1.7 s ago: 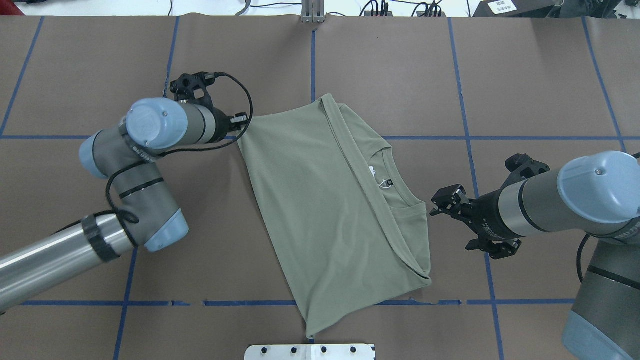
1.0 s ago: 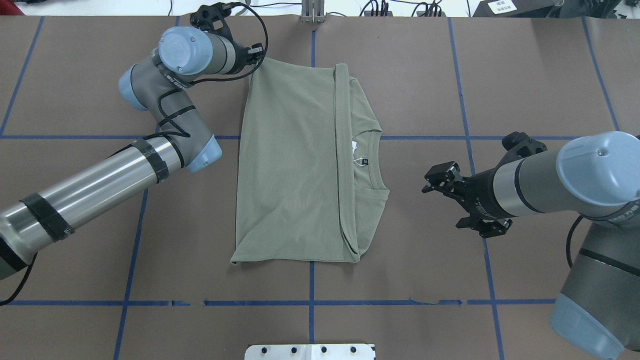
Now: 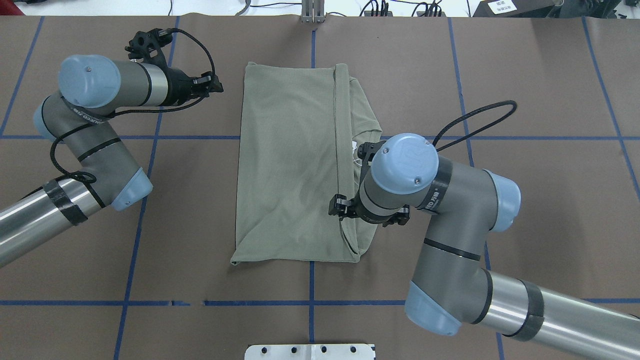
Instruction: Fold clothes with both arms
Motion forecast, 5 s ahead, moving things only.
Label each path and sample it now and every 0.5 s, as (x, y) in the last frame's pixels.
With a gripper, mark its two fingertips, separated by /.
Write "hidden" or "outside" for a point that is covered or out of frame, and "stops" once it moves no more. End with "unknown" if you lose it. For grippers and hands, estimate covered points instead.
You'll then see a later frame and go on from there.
robot's right gripper: (341, 218)/(381, 223) (335, 243)/(374, 238) (346, 249)/(383, 241) (401, 244)/(438, 233) (417, 245)/(454, 232) (358, 215)/(394, 203) (348, 211)/(382, 200) (385, 205)/(419, 193) (419, 201)/(453, 186) (379, 160)/(413, 147) (347, 135)/(380, 125)

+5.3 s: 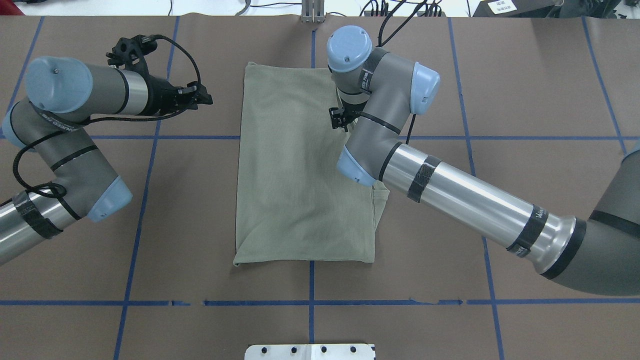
robot's right gripper: (348, 129)/(380, 119) (388, 113)/(420, 100) (372, 117)/(407, 114) (350, 158)/(385, 172) (345, 203)/(375, 225) (342, 217)/(372, 240) (342, 224)/(372, 247) (345, 226)/(374, 249) (351, 232)/(366, 244) (355, 237)/(357, 238) (362, 236)/(364, 238)

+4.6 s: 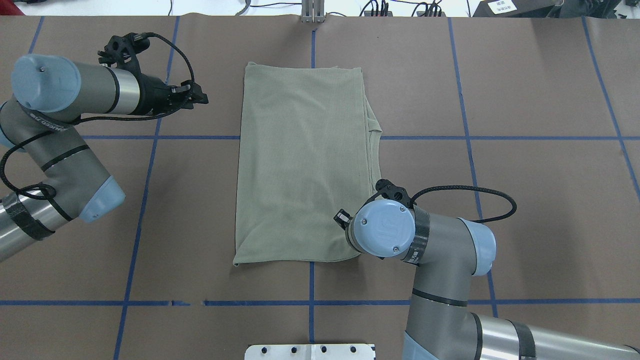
olive green shirt: (308, 165) (310, 168) (312, 171) (312, 171) (312, 171) (312, 171) (313, 173) (315, 188) (319, 210) (318, 181) (315, 177)
robot's left gripper: (193, 104)/(207, 99) (190, 117)/(204, 109) (205, 189)/(218, 178) (223, 240)/(237, 228) (238, 264)/(253, 252) (240, 269)/(253, 260) (250, 264)/(251, 264) (258, 280)/(259, 279) (261, 264)/(262, 264) (257, 189)/(258, 188) (253, 147)/(253, 146)
robot's right gripper: (354, 235)/(356, 237) (364, 237)/(366, 239) (366, 240)/(368, 242) (367, 241)/(369, 243) (366, 241)/(369, 242) (367, 241)/(369, 242) (367, 241)/(369, 243) (374, 255)/(377, 257) (386, 247)/(389, 250) (373, 181)/(375, 183) (359, 143)/(360, 145)

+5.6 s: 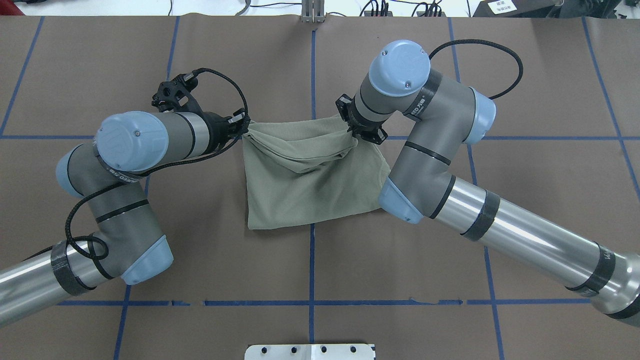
robot's left gripper: (243, 127)/(243, 126) (231, 118)/(232, 117) (210, 102)/(222, 97) (203, 89)/(215, 82) (187, 76)/(198, 69) (182, 75)/(194, 68) (183, 74)/(195, 66) (183, 73)/(195, 65) (162, 77)/(174, 73) (100, 67)/(114, 69) (4, 51)/(20, 55)
robot's right gripper: (350, 129)/(352, 131) (356, 121)/(362, 125) (370, 82)/(399, 97) (353, 95)/(385, 111) (334, 135)/(344, 140) (328, 156)/(328, 156) (336, 120)/(336, 120) (366, 76)/(366, 76) (429, 73)/(429, 73) (535, 82)/(535, 82) (619, 102)/(637, 102)

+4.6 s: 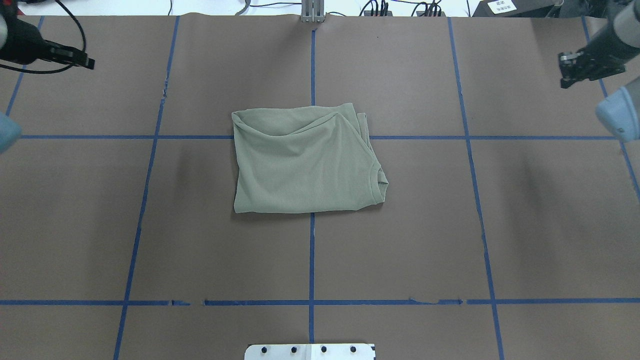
robot's left gripper: (81, 63)/(96, 66) outside/(1, 54) outside outside outside outside outside outside outside outside outside
robot's right gripper: (557, 85)/(558, 85) (630, 107)/outside outside outside outside outside outside outside outside outside outside

